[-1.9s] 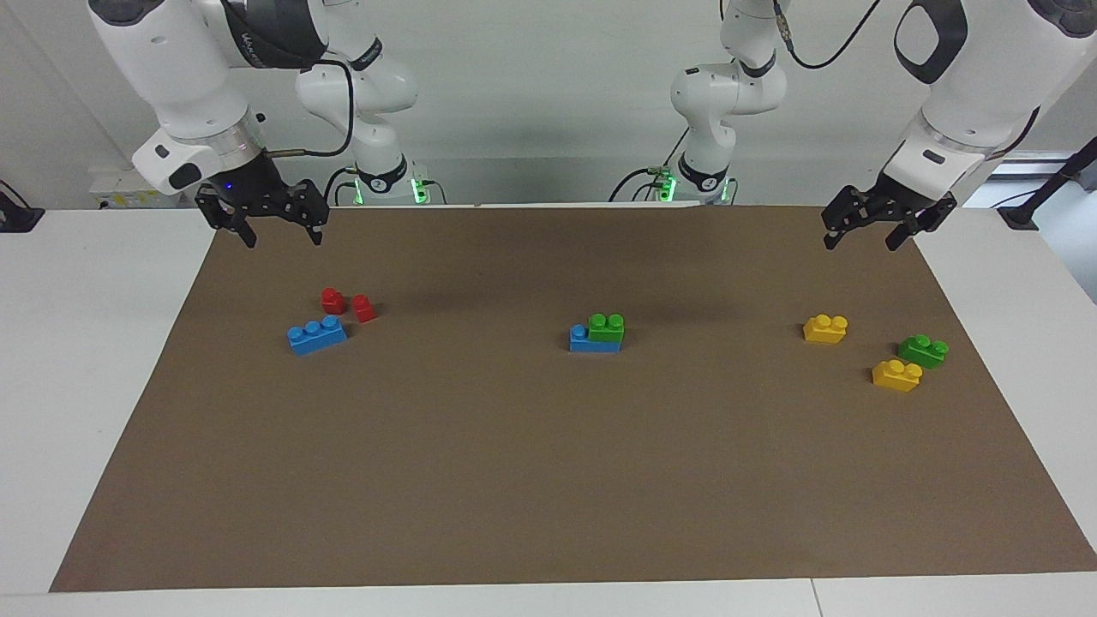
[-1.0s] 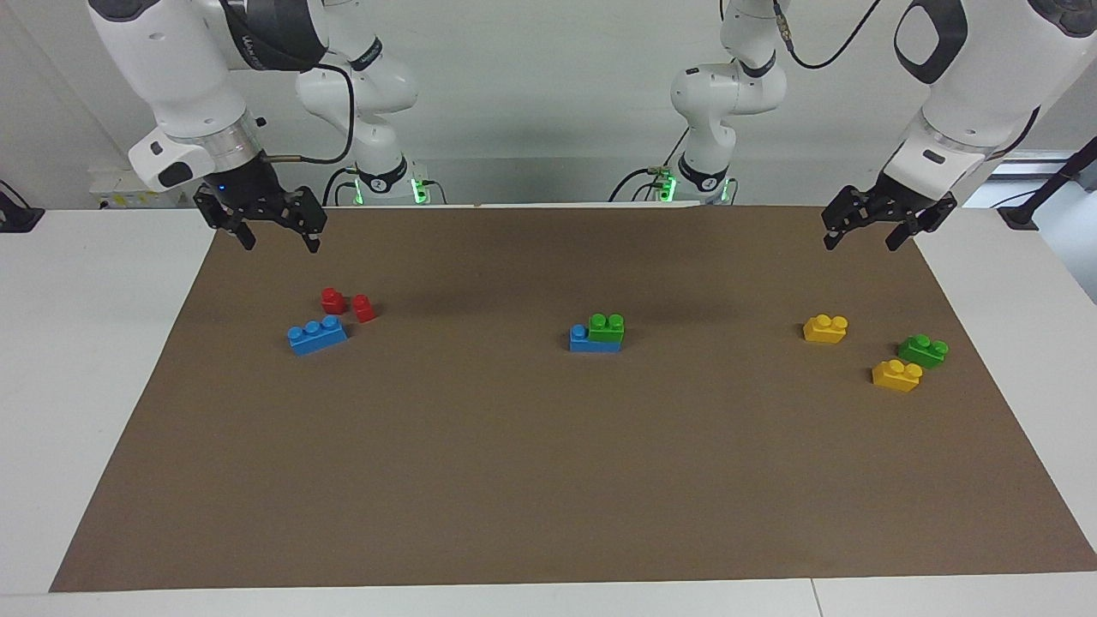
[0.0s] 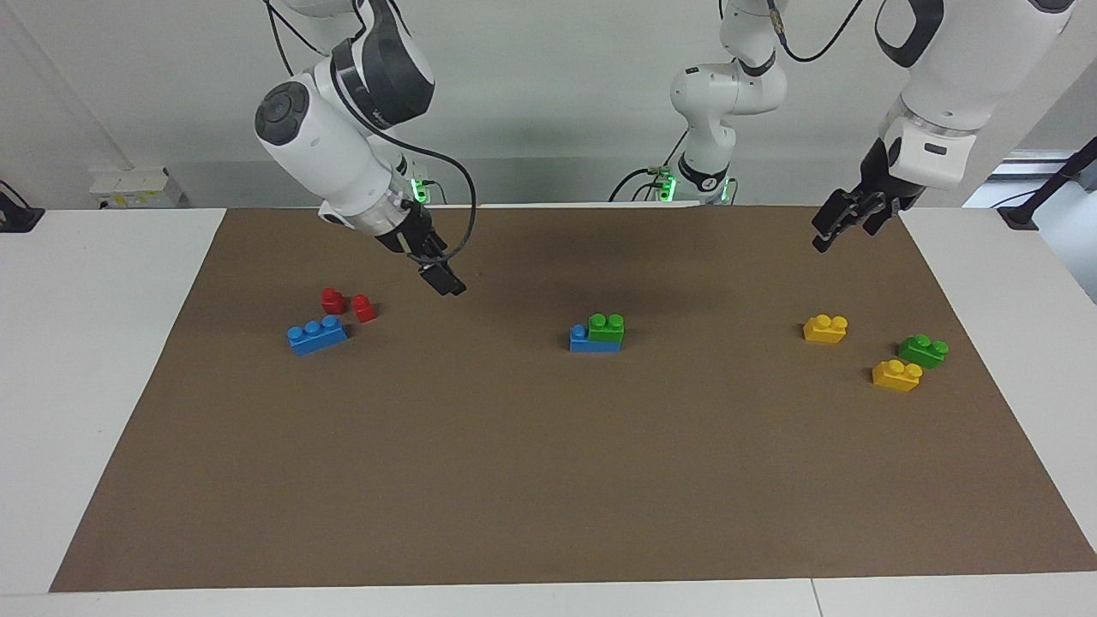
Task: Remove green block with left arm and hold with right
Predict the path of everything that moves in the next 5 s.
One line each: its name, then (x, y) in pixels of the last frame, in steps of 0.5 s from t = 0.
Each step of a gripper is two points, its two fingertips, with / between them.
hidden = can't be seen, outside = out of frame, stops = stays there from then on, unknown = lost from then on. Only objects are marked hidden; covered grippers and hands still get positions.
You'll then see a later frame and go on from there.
robot's left gripper: (822, 247)/(867, 230) (738, 247)/(767, 216) (674, 261)/(676, 226) (628, 293)/(621, 256) (621, 316)/(614, 279) (624, 330)/(613, 293) (624, 338)/(613, 302) (623, 348)/(612, 313) (619, 348)/(610, 318) (612, 340)/(609, 327) (637, 329)/(632, 316)
robot's right gripper: (446, 252)/(462, 290) (515, 271)/(523, 313) (554, 284)/(559, 324) (569, 302)/(573, 339) (573, 312)/(575, 349) (581, 322)/(583, 347) (575, 335)/(576, 349) stops

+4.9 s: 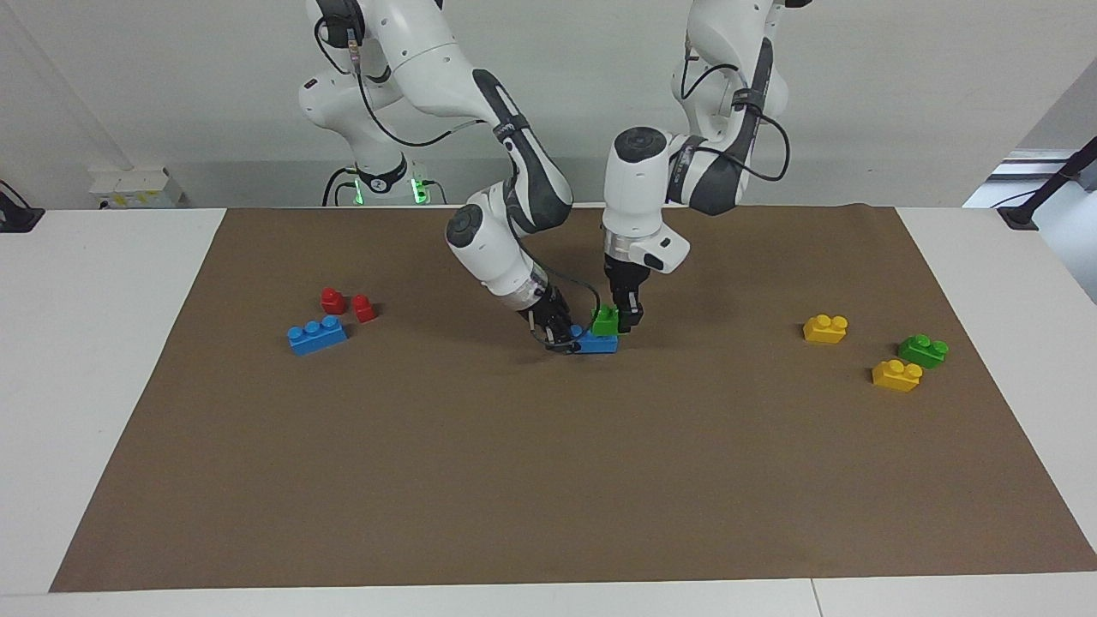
green block: (609, 320) (690, 322) (772, 326) (808, 353) (819, 382) (830, 393) stops
long blue block: (593, 341) (527, 353) (423, 372) (375, 380) stops
robot's left gripper: (623, 333)/(618, 320) (700, 330)/(694, 316) (791, 343)/(788, 329) (826, 371)/(826, 356) (835, 405)/(837, 390) (847, 412)/(848, 397) (845, 417)/(847, 399) (861, 421)/(866, 384) (866, 376)/(888, 346) (857, 309)/(901, 292) (850, 257)/(903, 248)
robot's right gripper: (576, 337)/(577, 350) (560, 341)/(562, 355) (406, 372)/(407, 388) (361, 379)/(360, 394) (357, 374)/(357, 389) (351, 358)/(349, 396) (339, 304)/(353, 341) (301, 240)/(350, 253) (274, 239)/(335, 234) (263, 240)/(325, 238) (263, 240)/(325, 237)

